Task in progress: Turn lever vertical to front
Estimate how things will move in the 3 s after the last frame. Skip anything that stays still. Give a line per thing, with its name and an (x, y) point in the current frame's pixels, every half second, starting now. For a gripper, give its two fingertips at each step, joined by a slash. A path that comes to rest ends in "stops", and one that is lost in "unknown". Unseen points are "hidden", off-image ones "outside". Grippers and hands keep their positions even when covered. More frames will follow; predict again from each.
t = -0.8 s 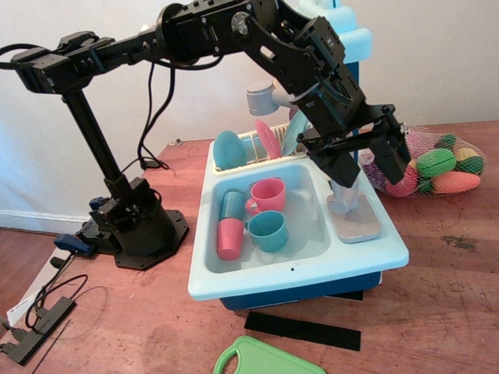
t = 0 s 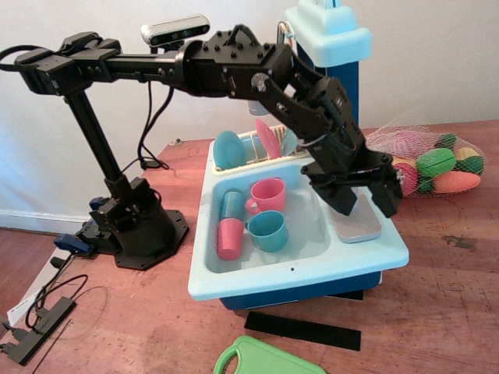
black robot gripper: (348, 213)/(391, 215) (335, 200)/(373, 197) (327, 199)/(363, 195) (295, 200)/(328, 197) (247, 198)/(275, 195) (199, 195)/(222, 193) (189, 195)/(211, 192)

